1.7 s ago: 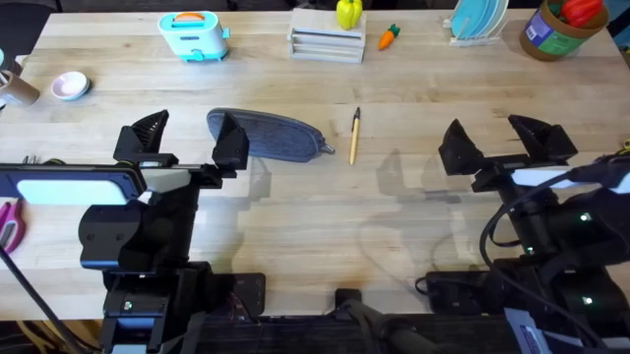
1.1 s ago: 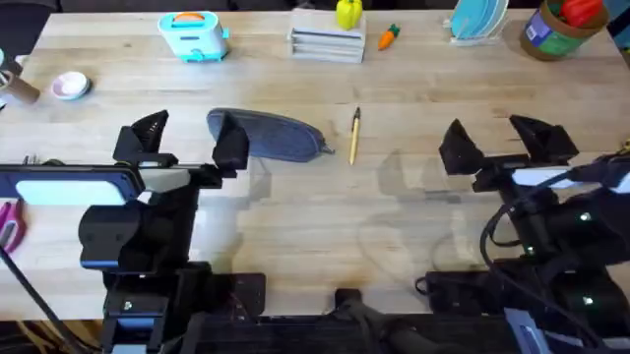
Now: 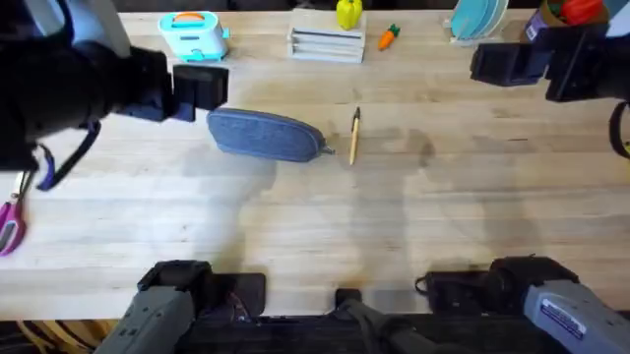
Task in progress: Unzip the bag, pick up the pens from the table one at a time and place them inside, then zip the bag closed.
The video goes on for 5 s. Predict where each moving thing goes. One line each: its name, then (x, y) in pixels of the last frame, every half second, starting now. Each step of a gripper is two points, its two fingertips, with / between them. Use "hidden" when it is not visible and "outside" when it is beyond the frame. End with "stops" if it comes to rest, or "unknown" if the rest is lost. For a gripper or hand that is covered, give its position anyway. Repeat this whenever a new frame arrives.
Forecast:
robot's left gripper: (138, 59)/(209, 73) (149, 52)/(214, 70) (132, 46)/(184, 92) (166, 65)/(192, 115) (209, 82)/(215, 129) (222, 87)/(228, 132) (221, 87)/(228, 132) (221, 87)/(228, 132) (225, 110)/(225, 111) stops
robot's right gripper: (479, 57)/(540, 55) (476, 58)/(536, 55) (476, 58)/(535, 56) (476, 58)/(535, 56) (476, 58)/(535, 56) (476, 58)/(535, 56) (476, 58)/(534, 56) (476, 57)/(534, 57) (476, 57)/(534, 57) (432, 71)/(473, 79) (342, 126)/(376, 122)

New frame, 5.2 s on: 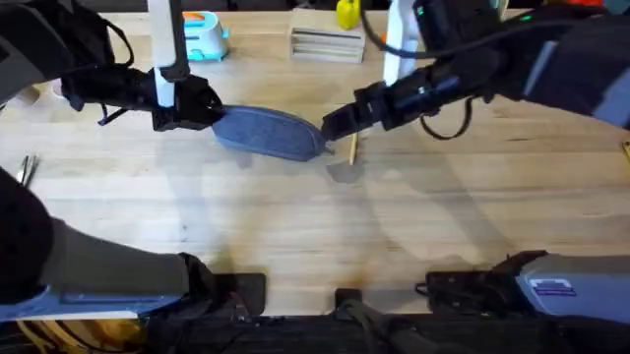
blue-gray zippered pencil pouch: (267, 132) (267, 132) (267, 132) (267, 132) (267, 132) (267, 130) (266, 124) (264, 122) (261, 123) stops
robot's right gripper: (325, 133)/(356, 125) (301, 148)/(328, 134) (302, 144)/(324, 132) (311, 141)/(317, 138) (315, 140)/(315, 140) (315, 128)/(315, 128) (309, 109)/(309, 109) (298, 102)/(298, 102) (270, 95)/(270, 95) (240, 94)/(240, 94) (208, 93)/(208, 93)

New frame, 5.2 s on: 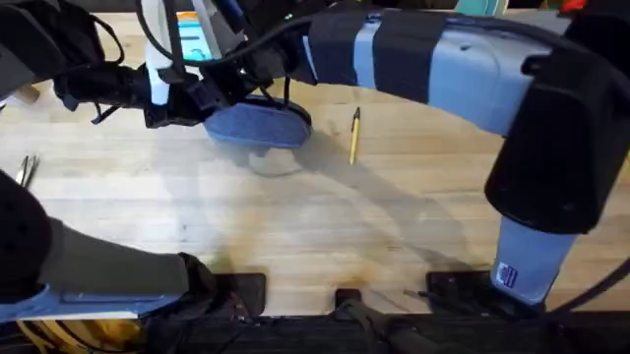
robot's left gripper: (217, 105)/(217, 105) (218, 105)/(218, 106) (220, 81)/(227, 126) (218, 85)/(225, 130) (198, 83)/(209, 132) (174, 74)/(196, 122) stops
robot's right gripper: (202, 94)/(209, 90) (237, 62)/(272, 33) (265, 41)/(302, 12) (262, 52)/(290, 29) (267, 69)/(268, 69) (256, 102)/(256, 102) (251, 111)/(252, 111) (237, 133)/(254, 115) (228, 140)/(253, 112) (257, 58)/(292, 20) (352, 49)/(397, 9)

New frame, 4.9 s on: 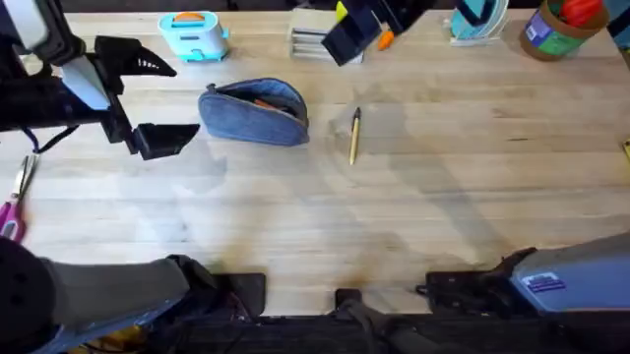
wooden pen with black tip: (354, 136) (354, 136) (354, 136) (355, 136) (360, 136) (365, 136) (349, 113) (307, 73) (273, 88) (265, 103) (264, 106)
robot's right gripper: (341, 45)/(385, 4) (411, 62)/(462, 23) (389, 113)/(433, 94) (346, 119)/(389, 118) (339, 140)/(380, 141) (365, 138)/(369, 138) (363, 121)/(363, 121) (295, 84)/(295, 84) (275, 95)/(275, 94) (277, 110)/(277, 110) (274, 120)/(273, 98)

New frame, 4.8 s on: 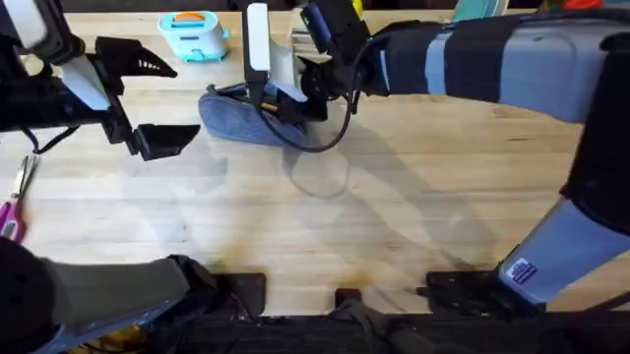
wooden pen with black tip: (263, 103) (266, 110) (270, 115) (274, 119) (274, 119) (274, 119) (274, 119) (274, 119) hidden hidden hidden
robot's left gripper: (176, 73)/(200, 121) (177, 74)/(200, 121) (177, 74)/(200, 121) (177, 74)/(200, 121) (175, 73)/(198, 121) (170, 83)/(194, 120) (172, 83)/(195, 118) (170, 82)/(194, 118) (170, 82)/(194, 118) (174, 79)/(197, 116) (191, 79)/(211, 117)
robot's right gripper: (275, 109)/(275, 109) (275, 131)/(272, 87) (249, 87)/(275, 49) (238, 68)/(279, 59) (242, 72)/(284, 65) (208, 38)/(254, 33) (188, 84)/(229, 78) (192, 91)/(214, 92) (201, 93)/(201, 93) (202, 79)/(203, 79) (206, 82)/(207, 82)

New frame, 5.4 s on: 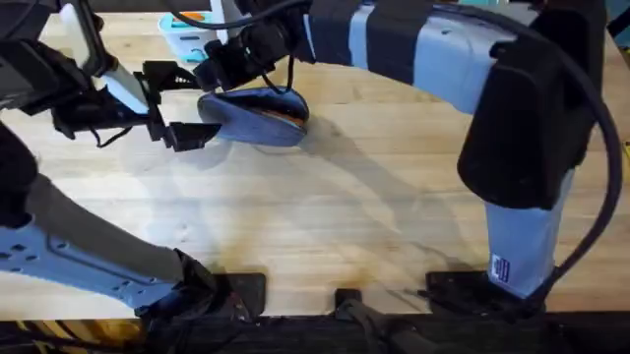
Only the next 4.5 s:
blue-gray zippered pencil pouch: (254, 117) (255, 116) (256, 115) (261, 112) stops
robot's left gripper: (205, 85)/(220, 120) (214, 101)/(215, 103) (215, 102)/(215, 102) (222, 99)/(222, 99) (221, 102)/(222, 102) (222, 104)/(222, 104) (219, 105)/(219, 105) (219, 105)/(219, 105) (219, 104)/(219, 105) (208, 86)/(225, 121)
robot's right gripper: (206, 82)/(206, 82) (207, 82)/(207, 82) (223, 85)/(223, 85) (267, 75)/(267, 75) (313, 60)/(313, 60) (332, 69)/(333, 69) (366, 98)/(366, 98) (375, 37)/(382, 38) (360, 36)/(410, 38) (360, 33)/(410, 36)

